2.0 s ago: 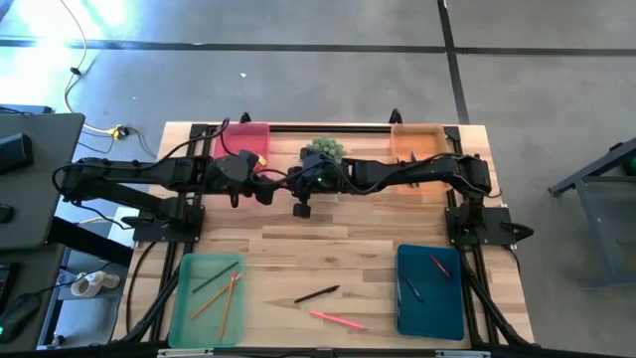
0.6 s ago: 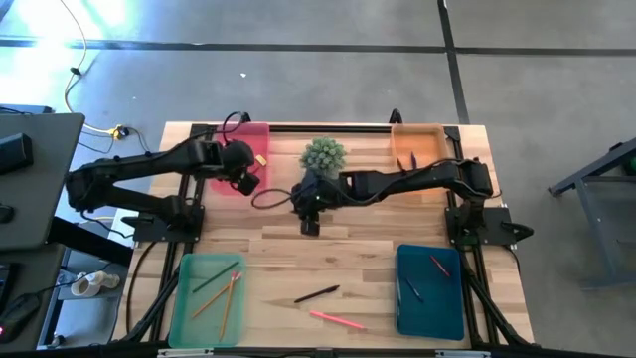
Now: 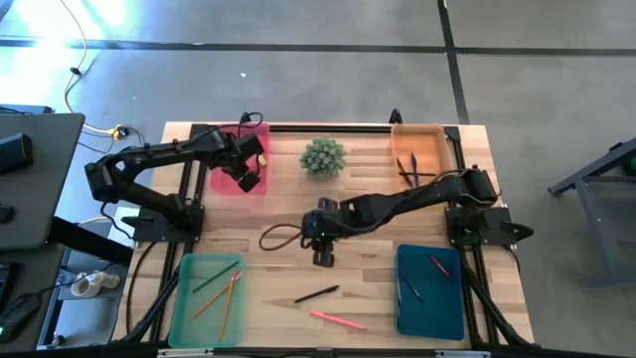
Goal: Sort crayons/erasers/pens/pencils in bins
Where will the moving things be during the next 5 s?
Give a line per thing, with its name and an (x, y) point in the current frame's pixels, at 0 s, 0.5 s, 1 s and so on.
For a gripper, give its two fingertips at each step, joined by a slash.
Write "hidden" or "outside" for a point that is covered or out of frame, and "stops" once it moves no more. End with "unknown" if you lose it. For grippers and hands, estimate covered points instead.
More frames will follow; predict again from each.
black pen: (317, 294) (317, 294) (317, 294) (317, 294) (317, 294) (317, 294) (316, 289) (315, 284) (314, 269) (321, 228) (352, 169)
robot's left gripper: (235, 167)/(239, 171) (242, 166)/(248, 173) (256, 187)/(261, 192) (267, 221)/(270, 226) (263, 247)/(265, 253) (256, 252)/(258, 259) (239, 243)/(243, 249) (237, 242)/(242, 248) (241, 236)/(244, 243) (250, 225)/(253, 233) (255, 218)/(258, 227)
robot's right gripper: (309, 242)/(310, 231) (323, 269)/(323, 258) (332, 291)/(331, 280) (334, 295)/(331, 284) (335, 295)/(333, 285) (334, 290)/(333, 283) (334, 286)/(334, 286) (334, 286)/(334, 285) (331, 276)/(331, 275) (332, 238)/(333, 237) (359, 182)/(360, 182)

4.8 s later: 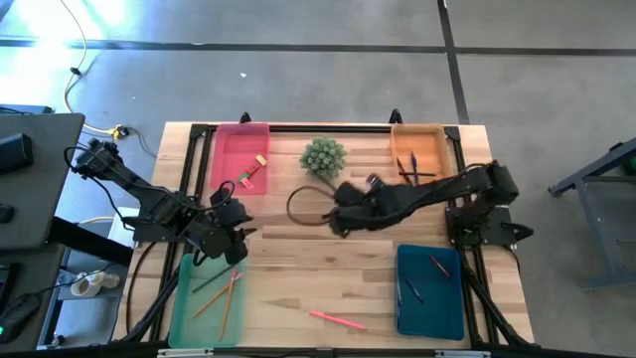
black pen: (333, 189) (390, 130) (397, 140) (405, 150) (410, 159) (412, 165) stops
robot's left gripper: (254, 220)/(256, 229) (267, 215)/(270, 223) (287, 219)/(289, 229) (307, 253)/(307, 263) (314, 270)/(312, 280) (312, 272)/(310, 282) (318, 288)/(317, 298) (311, 299)/(309, 309) (318, 305)/(316, 314) (319, 312)/(317, 322) (317, 308)/(316, 314)
robot's right gripper: (345, 201)/(346, 200) (400, 149)/(401, 148) (433, 149)/(433, 149) (426, 161)/(427, 161) (425, 165)/(425, 165) (421, 167)/(426, 165) (407, 150)/(412, 147) (394, 144)/(400, 142) (393, 152)/(399, 151) stops

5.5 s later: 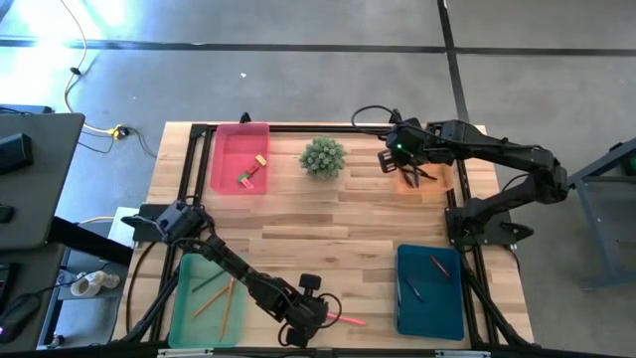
pink pencil: (336, 317) (327, 312) (323, 309) (323, 309) (323, 309) (323, 308) (323, 307) (311, 310) stops
robot's left gripper: (316, 311)/(316, 312) (308, 310)/(308, 310) (300, 308)/(300, 308) (317, 306)/(317, 312) (317, 307)/(316, 317) (312, 301)/(312, 307) (310, 303)/(310, 304) (303, 305)/(303, 305) (298, 302)/(298, 302) (311, 306)/(310, 317) (310, 304)/(309, 313)

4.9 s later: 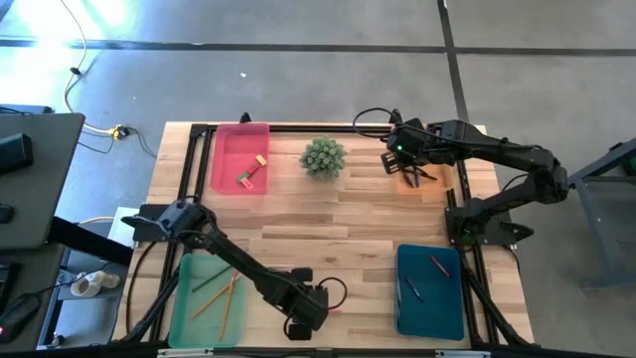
pink pencil: (313, 309) (313, 309) (312, 306) (275, 292) (275, 307) (277, 313) stops
robot's left gripper: (310, 303)/(310, 313) (308, 300)/(308, 306) (307, 304)/(307, 304) (284, 291)/(284, 292) (241, 279)/(241, 279) (257, 285)/(258, 288) (273, 290)/(273, 298) (288, 275)/(288, 281) (284, 259)/(286, 264) (295, 290)/(296, 296) (303, 298)/(305, 307)
robot's right gripper: (401, 154)/(408, 152) (401, 154)/(408, 152) (402, 154)/(408, 151) (403, 153)/(410, 150) (403, 153)/(410, 150) (390, 166)/(395, 163) (382, 189)/(388, 186) (385, 200)/(391, 197) (392, 199)/(398, 196) stops

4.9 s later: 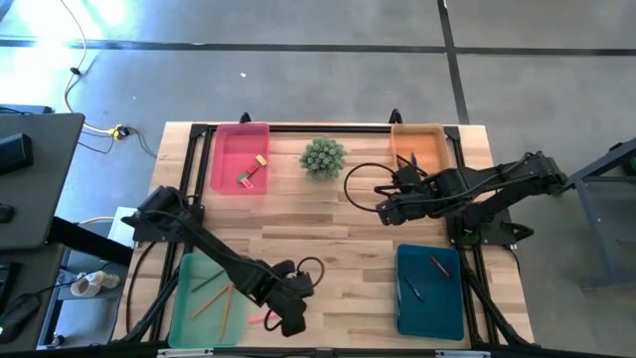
robot's right gripper: (391, 198)/(397, 195) (391, 198)/(397, 195) (391, 198)/(397, 195) (391, 198)/(397, 195) (391, 196)/(397, 193) (391, 196)/(397, 193) (391, 196)/(397, 193) (391, 196)/(397, 193) (391, 196)/(397, 193) (378, 230)/(382, 224) (357, 278)/(359, 273)

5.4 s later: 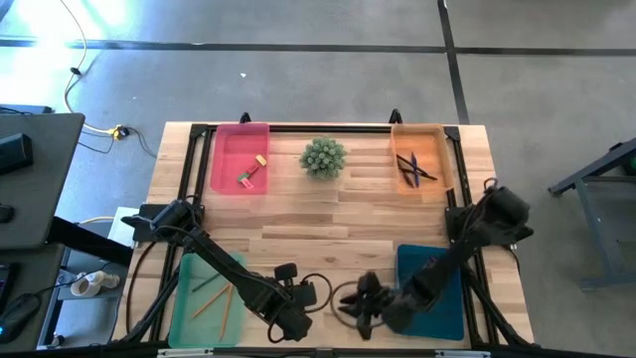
pink pencil: hidden hidden hidden (290, 301) (295, 301) (298, 300) (301, 299) stops
robot's left gripper: (303, 300)/(303, 300) (305, 298)/(305, 298) (309, 294)/(309, 294) (314, 292)/(314, 292) (318, 290)/(318, 290) (322, 290)/(322, 290) (326, 287)/(326, 287) (327, 283)/(327, 283) (328, 281)/(328, 281) (313, 280)/(313, 280) (288, 290)/(288, 290)
robot's right gripper: (339, 308)/(340, 302) (326, 316)/(327, 310) (322, 308)/(324, 302) (315, 299)/(319, 289) (312, 298)/(316, 288) (312, 298)/(316, 288) (315, 292)/(321, 284) (318, 287)/(322, 281) (318, 284)/(323, 279) (316, 302)/(320, 295) (324, 302)/(326, 293)

